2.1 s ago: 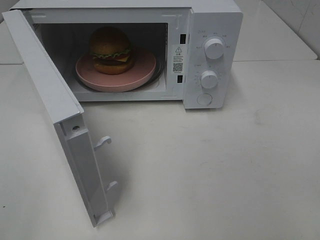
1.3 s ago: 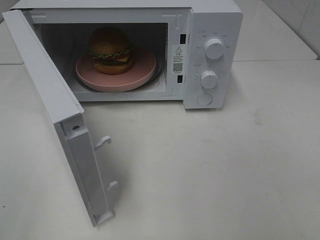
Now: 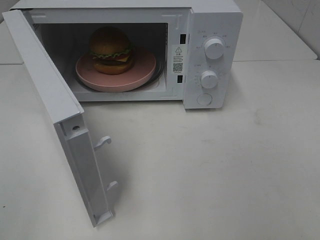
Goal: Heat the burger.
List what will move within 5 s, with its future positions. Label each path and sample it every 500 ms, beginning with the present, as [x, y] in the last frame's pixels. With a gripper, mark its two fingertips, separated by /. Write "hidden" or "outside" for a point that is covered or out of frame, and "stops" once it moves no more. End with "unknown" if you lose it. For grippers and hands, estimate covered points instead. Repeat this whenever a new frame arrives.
white microwave door: [58, 114] [58, 114] [58, 114] [58, 114] [58, 114] [58, 114] [63, 112] [70, 107] [90, 90] [102, 74] [104, 65]
left gripper: outside outside outside outside outside outside outside [50, 100]/[51, 104] [93, 87]/[95, 90] [131, 67]/[133, 70] [145, 53]/[148, 56]

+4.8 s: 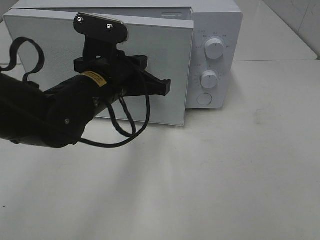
white microwave door: [104, 67] [105, 62] stops
left gripper: [144, 59]/[146, 62] [147, 44]/[150, 47] [154, 51]/[157, 53] [156, 44]/[159, 47] [159, 90]/[162, 94] [142, 116]/[142, 121] [62, 136]/[60, 142] outside outside outside outside

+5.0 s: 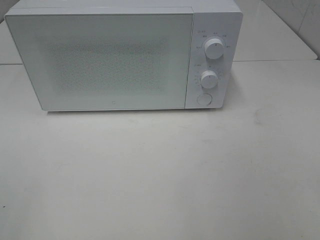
right gripper: outside outside outside outside outside [290, 74]/[291, 68] [268, 66]/[270, 60] [250, 71]/[264, 68] [235, 81]/[264, 79] [210, 82]/[247, 81] [193, 80]/[233, 80]

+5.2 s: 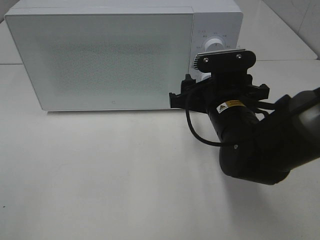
right gripper: [188, 79]/[229, 79] [191, 78]/[229, 79] [193, 81]/[229, 81] [191, 79]/[227, 79] [194, 79]/[224, 79] [199, 78]/[218, 80] [200, 78]/[218, 80] [201, 76]/[218, 82] [203, 73]/[216, 84] [206, 72]/[214, 86] [208, 71]/[211, 87]

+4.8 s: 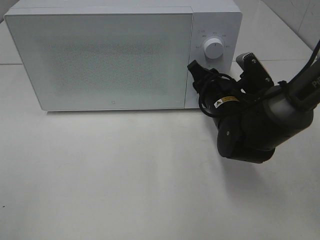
right gripper: [207, 71]/[213, 86] [210, 71]/[209, 87] [211, 71]/[208, 87] [211, 71]/[207, 88] [211, 71]/[204, 88] [211, 71]/[204, 88] [211, 72]/[204, 91] [207, 77]/[204, 108] [196, 94]/[208, 126] [178, 120]/[192, 119] [176, 146]/[181, 123]

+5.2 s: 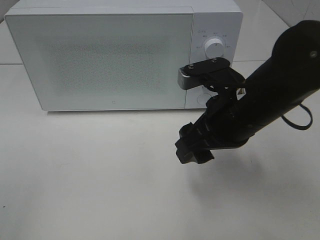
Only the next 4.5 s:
right gripper: [180, 157]/[182, 133] [229, 163]/[245, 133] [273, 167]/[303, 131] outside outside outside outside outside outside [297, 11]/[307, 2]

